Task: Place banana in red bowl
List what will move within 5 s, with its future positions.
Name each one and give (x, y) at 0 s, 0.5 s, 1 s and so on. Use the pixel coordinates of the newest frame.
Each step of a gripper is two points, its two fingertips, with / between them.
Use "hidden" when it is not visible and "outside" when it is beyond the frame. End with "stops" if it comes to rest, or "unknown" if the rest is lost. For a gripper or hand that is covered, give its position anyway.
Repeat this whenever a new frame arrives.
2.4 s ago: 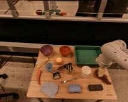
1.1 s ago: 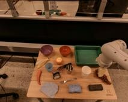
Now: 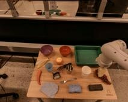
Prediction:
robot's right gripper: (100, 75)/(96, 60) (91, 70)/(88, 57) (83, 67)/(81, 54) (82, 67)/(79, 53) (82, 66)/(79, 53) (71, 64)/(68, 50) (61, 62)/(58, 47) (61, 62)/(58, 47) (58, 61)/(54, 47) (48, 61)/(44, 47) (46, 61)/(39, 48)

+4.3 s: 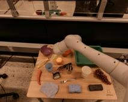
robot's right gripper: (51, 61)/(47, 47) (46, 61)/(41, 47) (45, 62)/(37, 50) (45, 62)/(37, 50) (43, 61)/(34, 50) (43, 61)/(33, 51) (44, 61)/(34, 53) (45, 60)/(35, 52) (45, 61)/(37, 53) (45, 63)/(37, 54) (45, 63)/(36, 56)

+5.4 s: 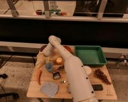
yellow banana: (43, 63) (43, 63) (43, 63) (43, 63) (43, 63) (42, 61) (42, 57) (44, 55) (48, 53) (52, 51) (57, 49)
robot's right gripper: (46, 64)/(37, 57) (47, 64)/(38, 57) (47, 65)/(38, 57) (45, 64)/(40, 59) (44, 63)/(41, 60) (43, 60)/(42, 60) (42, 57)/(41, 57) (44, 55)/(44, 54) (49, 53)/(49, 52) (53, 51)/(52, 51) (60, 49)/(59, 49)

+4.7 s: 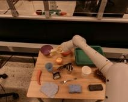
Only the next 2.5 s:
yellow banana: (55, 50) (59, 49) (59, 49) (61, 48) (64, 46) (65, 47)
robot's right gripper: (57, 51)/(56, 50) (60, 49)/(59, 49) (60, 49)/(59, 49) (62, 48)/(61, 47) (64, 46)/(64, 46) (65, 48)/(64, 45)

